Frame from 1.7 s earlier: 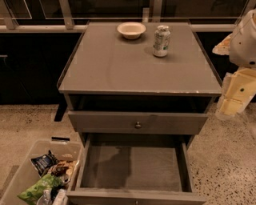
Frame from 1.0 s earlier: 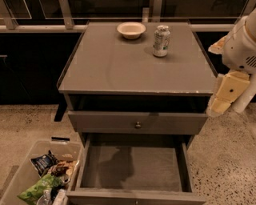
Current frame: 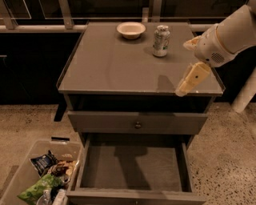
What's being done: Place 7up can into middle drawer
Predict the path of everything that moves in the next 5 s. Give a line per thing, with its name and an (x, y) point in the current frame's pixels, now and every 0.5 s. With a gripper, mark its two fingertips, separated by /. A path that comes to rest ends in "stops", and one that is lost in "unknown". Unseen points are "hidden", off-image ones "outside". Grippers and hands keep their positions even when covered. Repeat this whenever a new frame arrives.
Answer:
robot gripper: (179, 94)/(184, 45) (172, 88)/(179, 42) (165, 82)/(174, 39) (158, 73)/(165, 28) (160, 70)/(168, 26) (161, 65)/(170, 22) (158, 58)/(169, 15) (155, 51)/(170, 8) (153, 48)/(172, 8) (153, 48)/(174, 18) (150, 52)/(169, 24)

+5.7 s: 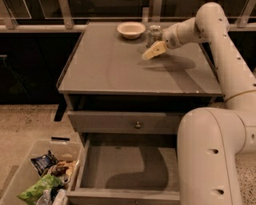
silver 7up can: (154, 41) (152, 42) (150, 42) (149, 42) (149, 42) (151, 41) (165, 30) (184, 13) (200, 18) (193, 35) (192, 34)
robot gripper: (144, 58)/(158, 30) (143, 57)/(155, 31) (143, 54)/(152, 35) (144, 51)/(150, 38) (144, 51)/(150, 38) (146, 51)/(152, 37) (157, 41)/(166, 26) (172, 27)/(185, 10) (184, 35)/(200, 15) (179, 49)/(194, 32) (178, 48)/(194, 31)

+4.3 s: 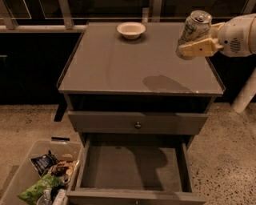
silver 7up can: (194, 35) (193, 34) (194, 42) (191, 58) (176, 86) (165, 107) (162, 114) (164, 122) (170, 136) (176, 153) (181, 170)
robot gripper: (180, 50)/(195, 32) (178, 49)/(194, 31) (179, 56)/(196, 39) (175, 73)/(193, 56) (162, 100)/(181, 83) (152, 121)/(171, 103) (150, 127)/(168, 109) (152, 134)/(170, 116) (159, 148)/(177, 129) (164, 164)/(182, 146) (170, 179)/(188, 163)

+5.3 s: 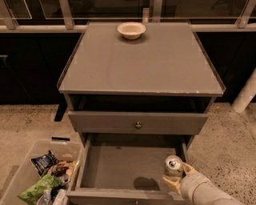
silver 7up can: (173, 169) (168, 169) (163, 166) (158, 161) (154, 157) (149, 155) (148, 154) (149, 155) (149, 156) (148, 159) (147, 161)
robot gripper: (163, 178)/(180, 162) (158, 177)/(175, 162) (154, 173)/(170, 159) (149, 168)/(165, 154) (144, 163)/(159, 149) (142, 162)/(156, 146) (142, 161)/(154, 145) (142, 162)/(155, 147) (142, 164)/(155, 149) (142, 166)/(154, 152) (141, 168)/(153, 155)

